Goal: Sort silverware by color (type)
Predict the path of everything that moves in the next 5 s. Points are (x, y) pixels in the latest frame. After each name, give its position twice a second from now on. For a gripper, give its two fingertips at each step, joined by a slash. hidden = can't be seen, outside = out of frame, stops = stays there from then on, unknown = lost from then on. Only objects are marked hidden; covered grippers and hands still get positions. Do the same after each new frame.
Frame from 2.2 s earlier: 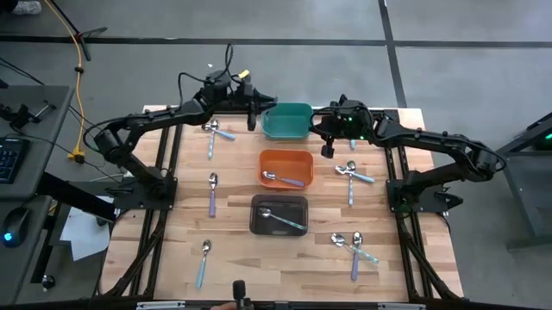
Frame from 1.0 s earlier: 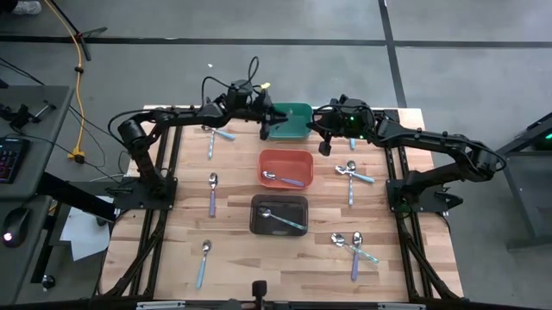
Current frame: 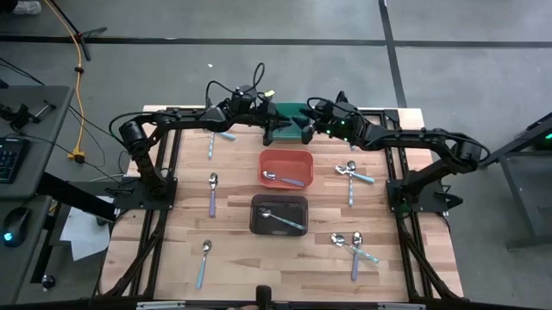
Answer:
purple-handled spoon: (289, 121) (291, 121) (292, 121) (292, 121) (292, 120) (289, 130) (285, 148) (282, 162) (283, 165) (283, 165) (287, 168)
robot's left gripper: (291, 120)/(291, 123) (291, 121)/(292, 123) (292, 121)/(292, 123) (292, 121)/(292, 123) (292, 122)/(292, 122) (281, 116)/(281, 116) (267, 110)/(267, 110) (265, 113)/(265, 113) stops
robot's right gripper: (293, 117)/(299, 110) (290, 117)/(295, 111) (291, 116)/(293, 115) (291, 118)/(294, 114) (292, 118)/(292, 117) (291, 119)/(291, 118) (285, 152)/(285, 152) (280, 164)/(280, 164) (282, 166)/(281, 163) (284, 168)/(282, 161) (294, 169)/(292, 162)

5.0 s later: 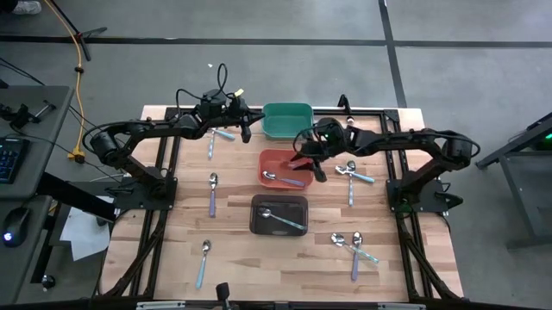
robot's left gripper: (265, 115)/(265, 115) (264, 115)/(264, 115) (252, 118)/(252, 118) (231, 133)/(232, 136) (232, 135)/(234, 141) (231, 137)/(233, 145) (231, 138)/(233, 147) (233, 127)/(234, 135) (229, 133)/(230, 139) (230, 134)/(230, 136) (239, 118)/(239, 120)
robot's right gripper: (294, 169)/(292, 162) (298, 164)/(298, 160) (313, 139)/(313, 139) (315, 134)/(315, 134) (316, 141)/(316, 141) stops

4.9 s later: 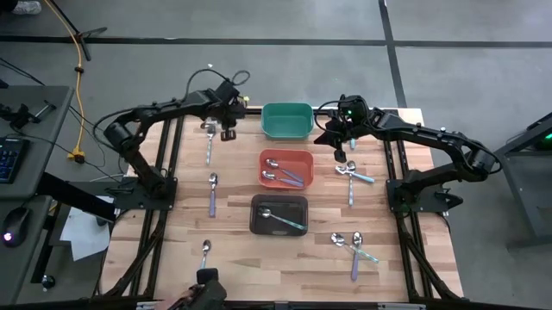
blue-handled spoon: (217, 126) hidden hidden (286, 117) (285, 122) (287, 125) stops
robot's left gripper: (235, 120)/(235, 122) (269, 106)/(269, 108) (291, 108)/(291, 111) (296, 115)/(296, 117) (294, 117)/(294, 120) (292, 113)/(292, 117) (286, 110)/(286, 110) (269, 123)/(269, 123) (265, 130)/(265, 130) stops
robot's right gripper: (315, 143)/(315, 143) (321, 138)/(321, 138) (325, 136)/(325, 136) (325, 137)/(325, 137) (325, 138)/(325, 138) (326, 134)/(326, 134) (321, 139)/(321, 139) (316, 149)/(316, 149) (329, 181)/(329, 181) (337, 205)/(339, 202) (345, 231)/(349, 224)

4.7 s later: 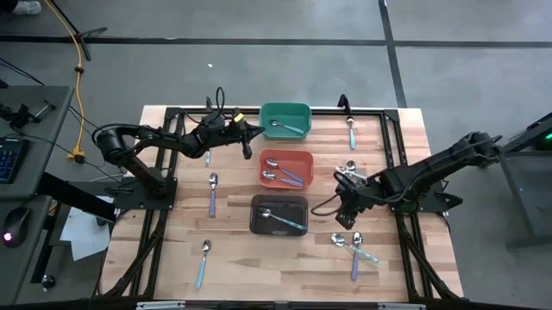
teal patterned spoon: (354, 248) (354, 248) (354, 248) (354, 247) (354, 246) (333, 232) (299, 215) (281, 215) stops
robot's left gripper: (265, 129)/(265, 129) (265, 129)/(265, 129) (265, 129)/(265, 129) (265, 129)/(265, 129) (265, 130)/(265, 130) (255, 131)/(255, 131) stops
robot's right gripper: (338, 212)/(342, 207) (348, 244)/(352, 235) (346, 249)/(351, 240) (347, 248)/(349, 242) (348, 243)/(348, 243) (333, 234)/(333, 234) (287, 209)/(287, 208) (273, 213)/(273, 213) (273, 212)/(274, 211) (272, 203)/(272, 201) (303, 185)/(303, 185)

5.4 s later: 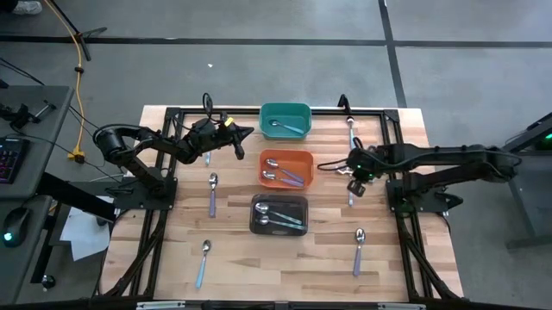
blue-handled spoon: (354, 174) (354, 174) (354, 174) (349, 168) (339, 150) (309, 132) (289, 124) (284, 125) stops
robot's right gripper: (352, 175)/(353, 174) (354, 177)/(357, 173) (357, 181)/(360, 176) (358, 178)/(358, 178) (351, 166)/(352, 166) (310, 135)/(310, 134) (289, 122)/(290, 122) (291, 124)/(291, 122) (288, 118)/(288, 117) (301, 115)/(301, 115) (335, 117)/(335, 117)

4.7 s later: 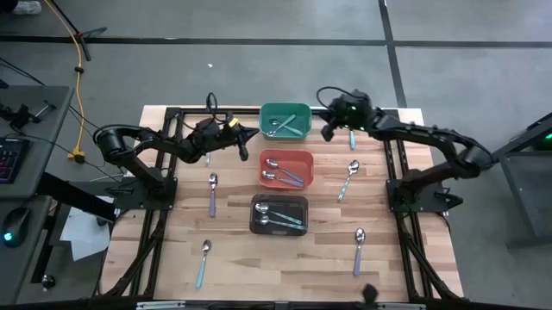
light blue patterned spoon: (210, 144) (210, 144) (210, 144) (210, 144) (210, 144) (210, 144) (210, 144) (212, 144) (228, 146) (261, 163) (280, 194)
robot's left gripper: (259, 130)/(259, 130) (260, 131)/(260, 131) (259, 134)/(259, 134) (248, 141)/(250, 144) (219, 145)/(223, 147) (206, 137)/(212, 139) (205, 137)/(213, 140) (212, 143)/(214, 144) (220, 142)/(221, 142) (265, 157)/(265, 158) (284, 196)/(284, 196)
robot's right gripper: (318, 114)/(318, 114) (339, 122)/(339, 122) (341, 133)/(342, 133) (336, 122)/(337, 121) (344, 103)/(344, 103) stops

